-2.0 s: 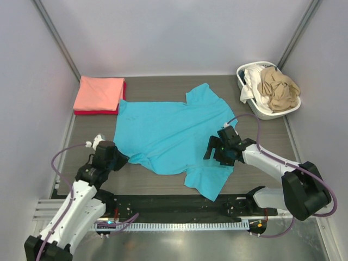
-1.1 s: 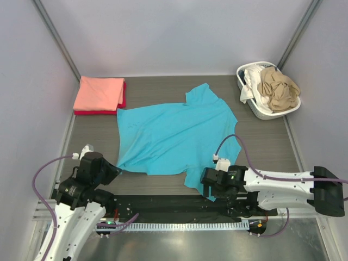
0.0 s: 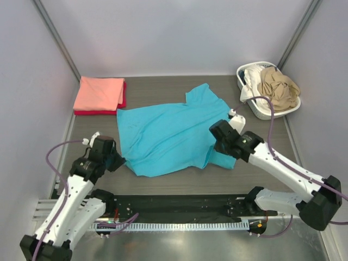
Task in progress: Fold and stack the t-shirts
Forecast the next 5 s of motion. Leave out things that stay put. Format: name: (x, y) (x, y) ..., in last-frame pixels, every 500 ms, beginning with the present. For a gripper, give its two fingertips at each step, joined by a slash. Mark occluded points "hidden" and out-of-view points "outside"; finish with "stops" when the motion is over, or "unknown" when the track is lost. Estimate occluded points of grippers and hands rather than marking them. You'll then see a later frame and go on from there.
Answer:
turquoise t-shirt: (178, 133) (180, 130) (181, 127) (181, 127) (181, 127) (181, 127) (182, 126) (188, 125) (188, 132) stops
robot's left gripper: (124, 160)/(124, 160) (119, 152)/(120, 152) (121, 142)/(121, 142) (116, 140)/(129, 131) (115, 162)/(125, 150) (120, 165)/(125, 158) (123, 157)/(123, 157) (115, 144)/(115, 144) (111, 150)/(123, 139) (108, 147)/(124, 139) (108, 146)/(125, 139)
robot's right gripper: (219, 146)/(219, 146) (224, 127)/(224, 127) (223, 117)/(223, 117) (215, 111)/(232, 112) (235, 132)/(251, 141) (227, 144)/(240, 152) (234, 148)/(235, 148) (253, 144)/(253, 145) (246, 138)/(256, 151) (218, 132)/(229, 140) (216, 135)/(218, 136)

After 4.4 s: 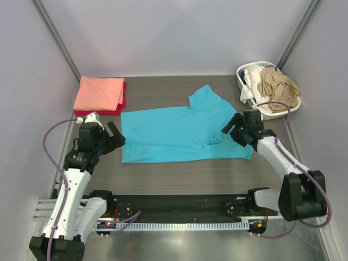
robot's left gripper: (108, 146)/(124, 138) (108, 146)/(125, 139) (108, 145)/(124, 139) (107, 145)/(124, 139) (108, 146)/(124, 139) (107, 145)/(124, 139) (107, 145)/(124, 139) (108, 146)/(125, 139) (110, 147)/(126, 141) (111, 144)/(123, 137) (118, 119)/(128, 113)
robot's right gripper: (222, 131)/(234, 139) (216, 133)/(222, 137) (213, 126)/(213, 126) (209, 115)/(220, 121) (211, 136)/(222, 141) (214, 141)/(214, 141) (198, 114)/(210, 116) (202, 85)/(215, 87) (204, 85)/(214, 86) (206, 87)/(206, 87) (208, 95)/(208, 95)

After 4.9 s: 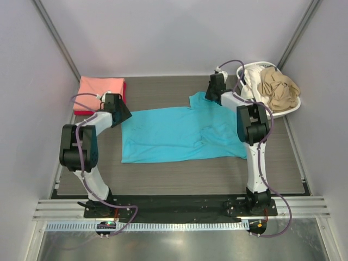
turquoise t-shirt: (188, 132) (188, 132) (188, 132) (188, 132) (188, 133) (188, 139) (188, 142) (186, 140) (180, 133) (178, 129) (179, 133)
robot's left gripper: (117, 122)/(128, 116) (120, 113)/(128, 108) (123, 115)/(130, 111) (130, 112)/(130, 112) (126, 109)/(126, 109) (124, 125)/(125, 125) (119, 133)/(127, 128) (120, 131)/(133, 125) (145, 138)/(158, 135) (170, 168)/(181, 164) (159, 171)/(172, 167)
robot's right gripper: (208, 96)/(208, 96) (211, 94)/(211, 94) (214, 95)/(214, 95) (212, 94)/(212, 94) (217, 92)/(217, 92) (230, 110)/(230, 110) (242, 128)/(244, 130) (230, 133)/(241, 143) (209, 125)/(221, 133) (179, 88)/(190, 93) (173, 88)/(184, 91)

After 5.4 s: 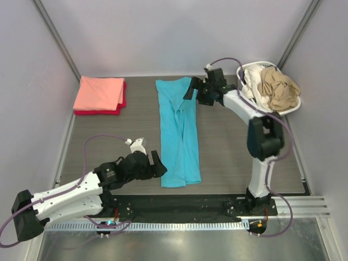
turquoise t-shirt: (179, 133) (179, 133) (179, 133) (180, 133) (180, 129) (179, 118) (178, 114) stops
robot's left gripper: (151, 171)/(166, 169) (152, 178)/(165, 175) (156, 182)/(167, 179) (165, 185)/(165, 185) (170, 163)/(170, 163) (159, 132)/(159, 132) (163, 113)/(163, 113) (161, 111)/(163, 110) (151, 104)/(161, 100) (151, 146)/(161, 142) (156, 148)/(164, 144)
robot's right gripper: (184, 99)/(198, 104) (198, 173)/(210, 175) (197, 179)/(203, 180) (203, 179)/(203, 179) (205, 164)/(205, 164) (201, 123)/(201, 123) (200, 109)/(200, 109) (193, 106)/(198, 107) (201, 101)/(213, 105) (199, 139)/(209, 143) (197, 137)/(202, 139)

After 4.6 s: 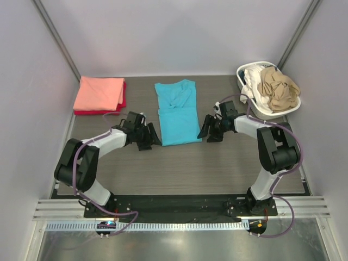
turquoise t-shirt: (178, 113) (178, 113) (178, 114) (182, 121) (183, 138) (184, 137) (184, 136) (182, 133) stops
robot's left gripper: (152, 148)/(161, 144) (157, 147)/(165, 144) (165, 144)/(165, 144) (172, 148)/(172, 148) (172, 166)/(172, 166) (165, 146)/(166, 146) (161, 128)/(161, 128) (155, 119)/(161, 116) (149, 124)/(162, 118) (161, 128)/(169, 124) (167, 126)/(167, 125)
robot's right gripper: (198, 138)/(207, 141) (198, 137)/(202, 139) (200, 140)/(200, 140) (206, 144)/(206, 144) (215, 153)/(216, 153) (214, 136)/(214, 136) (205, 119)/(205, 119) (196, 109)/(202, 111) (202, 109)/(216, 114) (203, 133)/(217, 138) (200, 143)/(210, 149)

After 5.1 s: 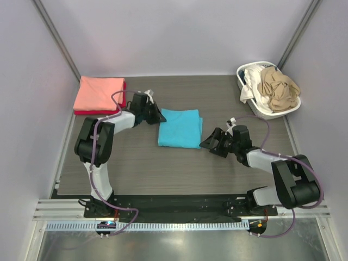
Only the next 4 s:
turquoise t-shirt: (180, 129) (153, 114) (126, 98) (114, 92) (110, 90) (107, 90) (103, 91) stops
robot's left gripper: (165, 120)/(165, 120) (134, 96)/(134, 96) (115, 79)/(115, 79) (108, 75)/(108, 75) (103, 74)/(103, 73) (98, 75)/(98, 75) (89, 81)/(90, 81) (78, 82)/(95, 78) (94, 75)/(114, 69)

